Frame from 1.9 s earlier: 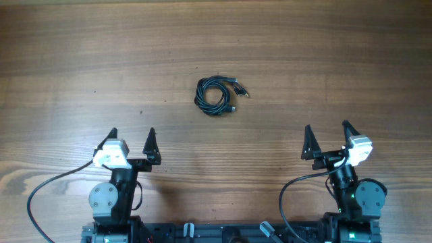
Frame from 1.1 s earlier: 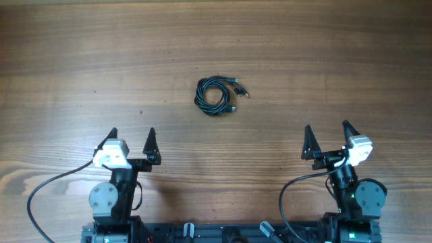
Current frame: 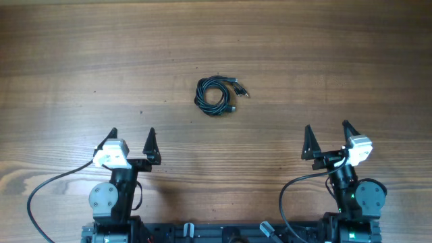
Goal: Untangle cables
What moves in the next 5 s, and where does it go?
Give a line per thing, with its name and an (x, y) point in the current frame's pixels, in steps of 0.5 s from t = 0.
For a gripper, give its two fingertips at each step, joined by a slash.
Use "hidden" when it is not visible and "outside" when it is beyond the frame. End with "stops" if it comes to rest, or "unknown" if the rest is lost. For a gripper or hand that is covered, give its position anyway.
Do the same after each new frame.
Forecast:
robot's left gripper: (117, 128)/(152, 129) (117, 128)/(152, 129) (117, 128)/(152, 129) (114, 127)/(149, 127) (112, 126)/(148, 126) (110, 119)/(147, 120) (125, 104)/(159, 105) (138, 105)/(169, 105) (149, 92)/(177, 87) (158, 69)/(187, 66) (167, 61)/(193, 58)
robot's right gripper: (308, 126)/(343, 121) (308, 126)/(343, 121) (308, 125)/(337, 122) (296, 133)/(323, 123) (291, 136)/(319, 123) (288, 134)/(316, 119) (287, 113)/(311, 98) (286, 88)/(308, 81) (287, 81)/(310, 76) (290, 71)/(314, 69) (290, 76)/(312, 81)

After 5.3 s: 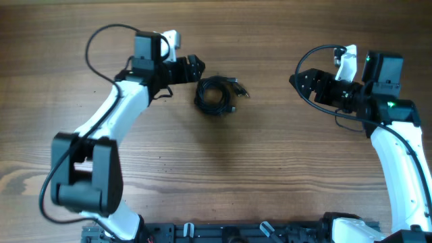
black cable bundle: (217, 95) (217, 95) (217, 91) (214, 74) (218, 66) (226, 71) (230, 77) (236, 89) (248, 99) (261, 109) (261, 109)
robot's left gripper: (182, 68)/(205, 66) (192, 84)/(205, 83) (200, 88)/(203, 88) (195, 62)/(196, 62) (203, 63)/(203, 63) (210, 68)/(210, 68) (214, 70)/(215, 70) (214, 78)/(215, 78) (199, 83)/(201, 83) (216, 86)/(223, 87) (234, 89)/(241, 91)
robot's right gripper: (291, 79)/(314, 85) (294, 79)/(317, 87) (294, 80)/(317, 88) (268, 80)/(289, 80) (231, 80)/(249, 75) (233, 76)/(238, 75) (245, 85)/(248, 86) (250, 92)/(253, 93) (266, 97)/(270, 98) (277, 84)/(303, 98) (292, 83)/(316, 97)

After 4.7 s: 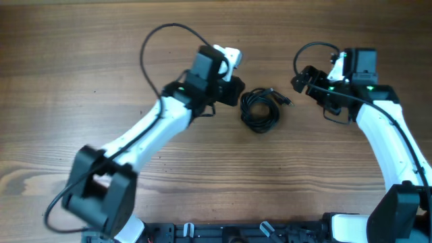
black cable bundle: (261, 109) (261, 109) (261, 109) (261, 109) (259, 112) (256, 118) (251, 108) (240, 83) (232, 76) (227, 72) (224, 71)
robot's left gripper: (238, 84)/(243, 86) (236, 89)/(243, 90) (236, 92)/(244, 93) (240, 97)/(246, 99) (239, 101)/(244, 102) (238, 106)/(239, 106) (241, 86)/(241, 86) (230, 61)/(231, 60) (211, 50)/(211, 50) (201, 46)/(201, 45) (200, 45)/(200, 45)
robot's right gripper: (293, 81)/(317, 97) (291, 84)/(316, 97) (291, 84)/(317, 97) (291, 84)/(316, 98) (291, 85)/(316, 98) (291, 85)/(316, 99) (285, 83)/(309, 93) (276, 74)/(292, 81) (274, 77)/(290, 82) (239, 79)/(250, 86) (229, 81)/(239, 86)

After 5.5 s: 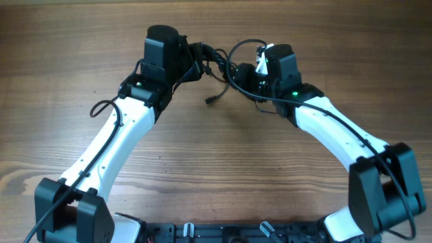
black cable bundle: (220, 70) (220, 78) (238, 99) (265, 108) (274, 110) (273, 114) (272, 113) (270, 108) (268, 104) (260, 94) (249, 82)
robot's left gripper: (200, 45)/(200, 45) (198, 55)/(198, 55) (184, 67)/(184, 67) (179, 87)/(179, 87) (215, 86)/(235, 94) (247, 98)/(260, 113) (256, 109)/(266, 120) (256, 111)/(257, 111) (254, 104)/(255, 104) (246, 111)/(247, 111) (245, 97)/(245, 97)
robot's right gripper: (225, 74)/(234, 81) (231, 86)/(232, 86) (252, 96)/(252, 96) (283, 88)/(283, 88) (278, 101)/(278, 101) (275, 102)/(275, 102) (274, 102)/(274, 102) (279, 90)/(279, 90) (329, 42)/(329, 44) (355, 52)/(358, 69) (296, 75)/(315, 82)

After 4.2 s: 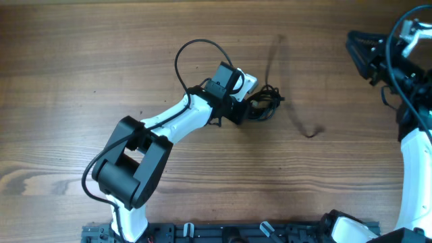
black cable bundle: (267, 102) (256, 89) (244, 77) (239, 66) (242, 62) (243, 64) (233, 69) (230, 72) (234, 72) (230, 76) (239, 87)
robot's left gripper: (247, 111)/(247, 111) (246, 111)/(246, 111) (242, 84)/(242, 84) (232, 72)/(232, 72) (233, 72)/(233, 72) (237, 74)/(237, 74) (222, 74)/(222, 74) (213, 75)/(213, 75) (214, 72)/(214, 72) (217, 71)/(217, 71) (230, 79)/(230, 79)
robot's right gripper: (351, 34)/(349, 43) (336, 62)/(347, 79) (291, 76)/(311, 80) (281, 76)/(299, 77) (272, 69)/(283, 73) (263, 73)/(265, 75) (265, 75)/(266, 75) (314, 88)/(314, 88) (304, 98)/(304, 98) (271, 84)/(290, 91) (265, 79)/(285, 71)

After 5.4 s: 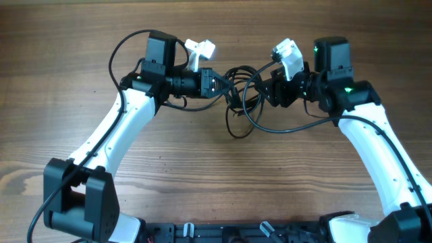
black cable bundle: (241, 96) (241, 96) (239, 94) (240, 86) (232, 93) (238, 93) (243, 93) (242, 92) (250, 84) (239, 94) (233, 100)
robot's left gripper: (232, 86)/(232, 86) (232, 86)/(232, 86) (232, 86)/(232, 86) (215, 82)/(215, 82) (202, 87)/(202, 87) (230, 79)/(230, 79) (231, 80)/(231, 80) (219, 84)/(219, 84) (219, 86)/(219, 86) (215, 87)/(215, 87) (206, 86)/(206, 86)
robot's right gripper: (256, 86)/(271, 74) (256, 86)/(267, 77) (254, 82)/(255, 82) (276, 70)/(277, 70) (338, 60)/(339, 61) (276, 78)/(287, 72) (264, 91)/(275, 87) (266, 85)/(267, 85) (297, 67)/(297, 67) (315, 79)/(315, 79) (281, 81)/(300, 76)

